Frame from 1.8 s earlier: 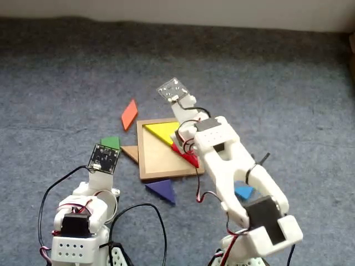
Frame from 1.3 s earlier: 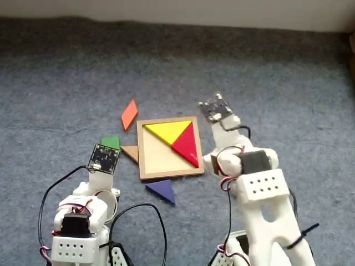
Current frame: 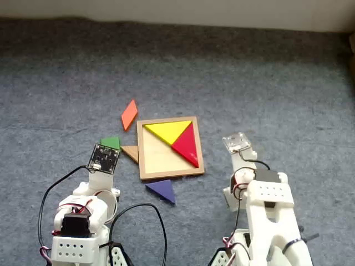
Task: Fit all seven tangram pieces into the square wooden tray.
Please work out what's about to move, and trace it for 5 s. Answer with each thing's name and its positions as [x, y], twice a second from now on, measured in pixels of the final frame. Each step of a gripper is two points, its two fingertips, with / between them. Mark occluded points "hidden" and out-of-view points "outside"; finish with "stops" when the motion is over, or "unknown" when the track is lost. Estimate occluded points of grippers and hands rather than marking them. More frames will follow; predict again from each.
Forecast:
right gripper: [230, 203]/[247, 199] [234, 197]/[249, 193] [232, 186]/[249, 182] [230, 177]/[247, 173] [230, 175]/[246, 170] [230, 169]/[245, 164] [230, 163]/[243, 158] [226, 158]/[241, 153] [218, 160]/[235, 153] [217, 163]/[236, 154] [217, 165]/[236, 155]

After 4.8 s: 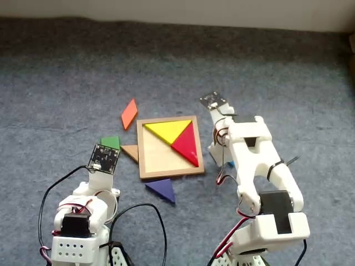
small blue triangle: [230, 159] [229, 159] [229, 158] [228, 159] [227, 160] [225, 162] [211, 151] [188, 154] [186, 156] hidden hidden
right gripper: [217, 166]/[236, 156] [216, 163]/[236, 154] [216, 161]/[235, 152] [216, 160]/[235, 151] [216, 162]/[233, 153] [216, 163]/[232, 155] [201, 152]/[216, 144] [179, 157]/[192, 147] [178, 161]/[191, 150] [173, 171]/[187, 160] [169, 168]/[184, 158]

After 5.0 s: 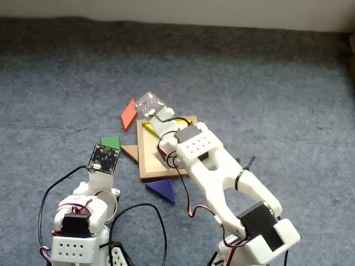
left gripper: [100, 177]/[106, 178] [100, 177]/[106, 178] [100, 177]/[106, 178] [101, 177]/[106, 178] [101, 178]/[106, 178] [101, 178]/[107, 178] [96, 176]/[102, 177] [83, 171]/[88, 172] [75, 160]/[87, 162] [82, 152]/[113, 150] [89, 148]/[119, 147]
right gripper: [169, 168]/[184, 158] [172, 171]/[187, 161] [175, 174]/[189, 163] [183, 173]/[197, 164] [200, 167]/[212, 161] [218, 161]/[228, 158] [229, 162]/[238, 161] [232, 171]/[240, 170] stops

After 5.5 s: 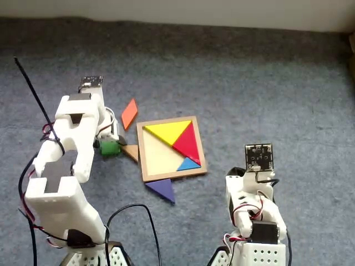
green square: [110, 146] [107, 141] [132, 146] [161, 156] [166, 159] [168, 160] [169, 160] [170, 159] [175, 158] stops
left gripper: [95, 145]/[125, 143] [95, 140]/[120, 140] [121, 142]/[144, 149] [151, 150]/[171, 162] [156, 153]/[176, 166] [157, 153]/[178, 165] [153, 151]/[175, 162] [149, 152]/[170, 162] [154, 153]/[175, 162] [136, 147]/[160, 153] [118, 142]/[144, 144]

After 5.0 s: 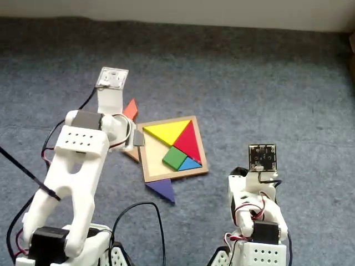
small tan triangle: [131, 152] [131, 152] [131, 152] [127, 153] [118, 156] [118, 155] [120, 154] stops
left gripper: [118, 142]/[144, 144] [114, 149]/[140, 149] [109, 152]/[138, 150] [104, 153]/[133, 150] [102, 157]/[127, 155] [106, 156]/[130, 156] [110, 152]/[130, 156] [113, 148]/[131, 155] [114, 148]/[133, 154] [110, 152]/[137, 155] [111, 155]/[134, 158]

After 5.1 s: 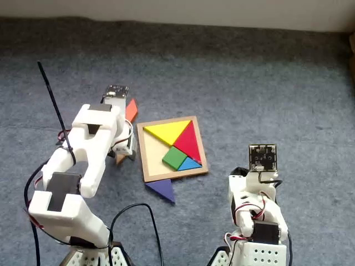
small tan triangle: [121, 154] [120, 154] [116, 148] [135, 150] [155, 150] [158, 149] [158, 149] [159, 149] [161, 148] stops
left gripper: [112, 155]/[133, 159] [113, 154]/[132, 159] [109, 149]/[127, 152] [129, 149]/[145, 154] [149, 148]/[166, 154] [151, 148]/[168, 152] [148, 150]/[161, 154] [145, 152]/[154, 156] [146, 152]/[155, 155] [147, 151]/[156, 155] [125, 133]/[140, 134]

